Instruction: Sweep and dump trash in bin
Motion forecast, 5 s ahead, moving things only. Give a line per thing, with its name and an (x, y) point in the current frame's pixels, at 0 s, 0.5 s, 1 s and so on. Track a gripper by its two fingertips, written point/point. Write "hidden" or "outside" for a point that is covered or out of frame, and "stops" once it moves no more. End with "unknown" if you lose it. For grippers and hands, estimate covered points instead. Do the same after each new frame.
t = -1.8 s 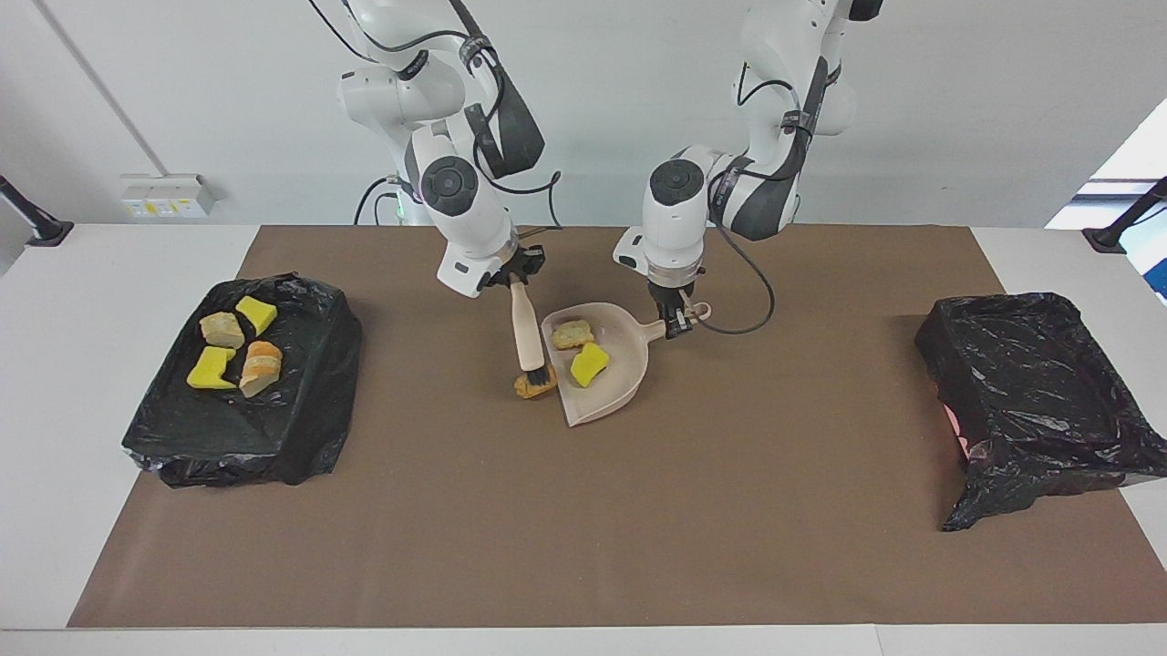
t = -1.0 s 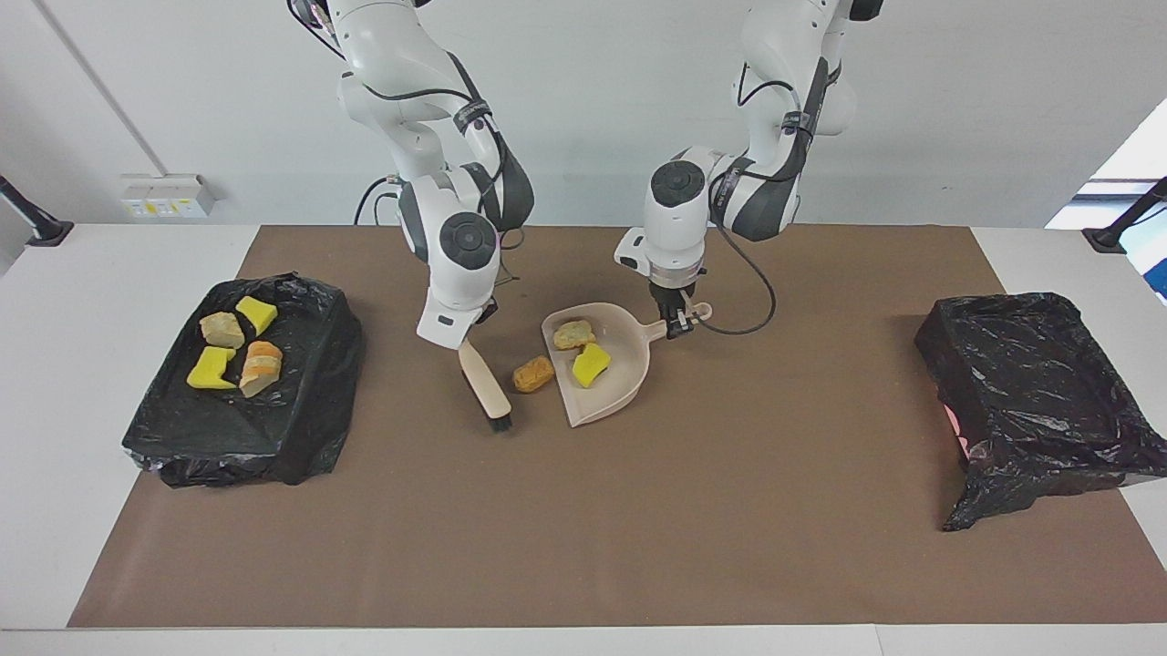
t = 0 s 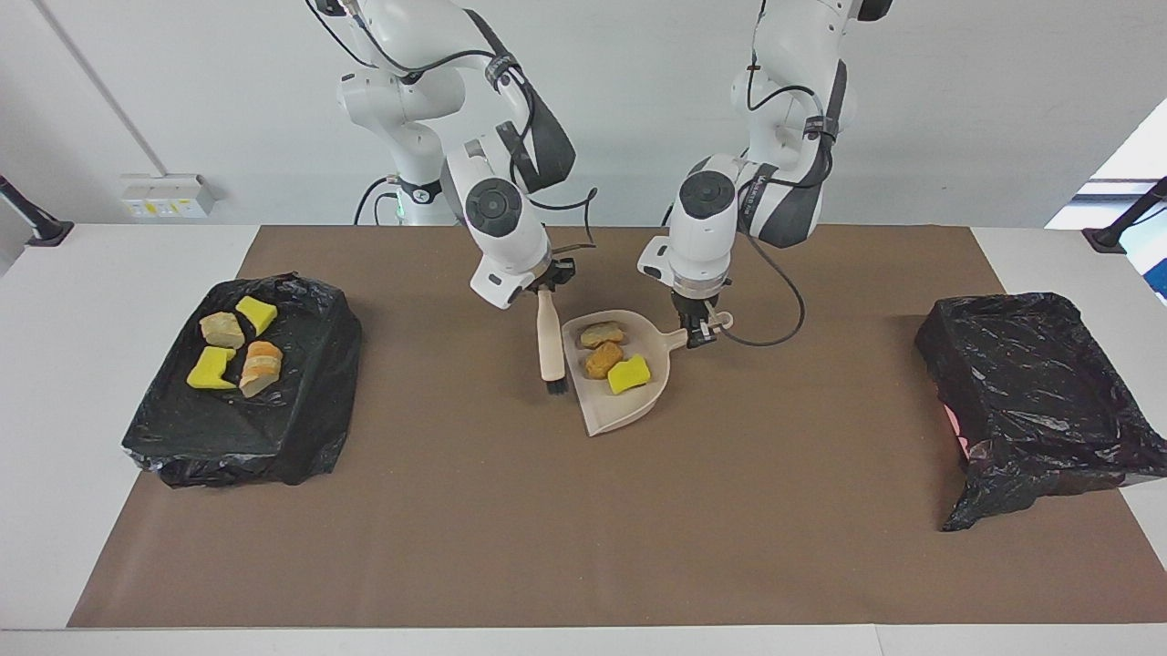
beige hand brush: (549, 337) (562, 293) (576, 265) (576, 275) stops
beige dustpan: (624, 366) (729, 364) (854, 363) (1008, 367) (1085, 375) (1128, 359) (1156, 346) (1160, 332) (1162, 325) (1109, 350) (980, 376)
orange-brown bread piece: (604, 359) (708, 354) (830, 352) (982, 356) (1055, 369) (1062, 373) (1045, 382) (1010, 394) stops
pale bread piece: (602, 333) (705, 329) (825, 327) (966, 330) (1043, 339) (1089, 329) (1076, 334) (1002, 343) stops
yellow sponge piece: (629, 374) (736, 374) (864, 372) (1022, 376) (1103, 383) (1134, 374) (1145, 372) (1125, 397) (1103, 404) hidden (1098, 403)
robot's left gripper: (687, 333)/(694, 347) (768, 344)/(775, 359) (938, 335)/(949, 350) (1096, 329)/(1113, 343) outside outside outside outside outside outside (1071, 319)/(1087, 336)
robot's right gripper: (538, 290)/(551, 288) (529, 245)/(542, 245) (572, 221)/(584, 221) (570, 241)/(581, 241) (568, 244)/(579, 244) (562, 249)/(597, 248) (526, 283)/(574, 284) (454, 310)/(506, 317) (353, 294)/(413, 302) (301, 250)/(362, 259) (260, 186)/(325, 192)

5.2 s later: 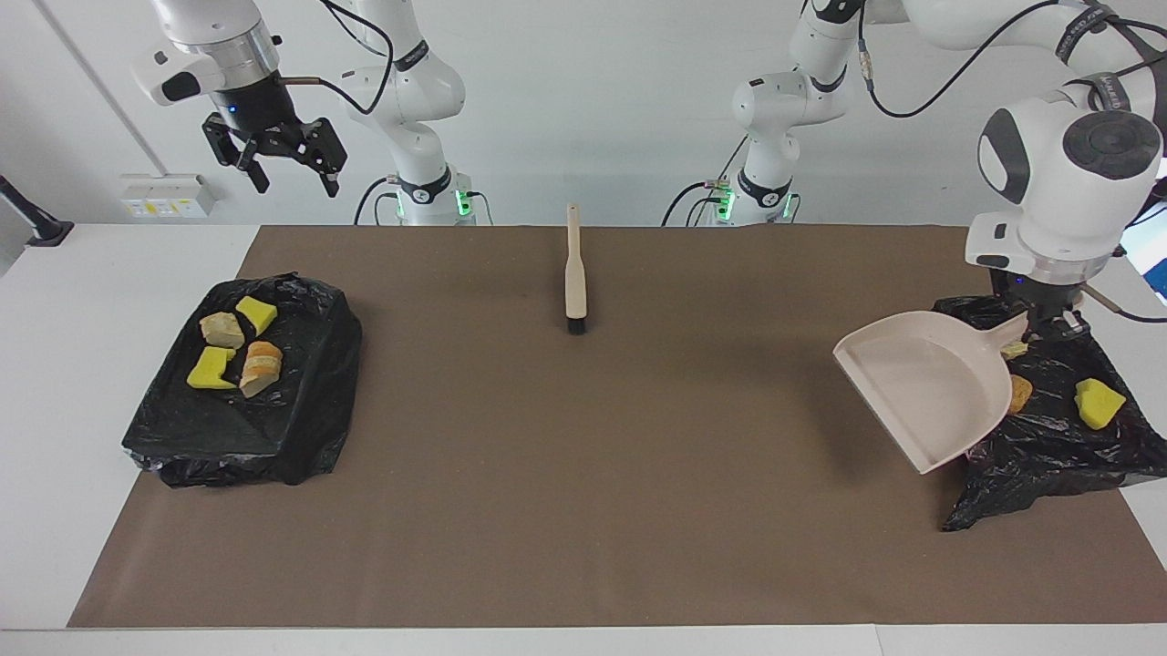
beige dustpan: (930, 383) (812, 409) (678, 422) (605, 438) (584, 449) stops
robot's left gripper: (1014, 321)/(1030, 337) (860, 329)/(880, 340) (693, 334)/(712, 339) (601, 357)/(620, 358) (577, 377)/(595, 378) (565, 374)/(605, 376) (650, 354)/(708, 358) (782, 279)/(849, 286) (858, 209)/(928, 216) (868, 203)/(937, 210) (891, 205)/(960, 210)
robot's right gripper: (267, 189)/(331, 193) (262, 191)/(325, 195) (246, 195)/(313, 196) (246, 195)/(313, 196) (246, 195)/(313, 196) (246, 195)/(312, 196) (246, 195)/(313, 196) (255, 196)/(320, 195) (252, 198)/(317, 196) stops

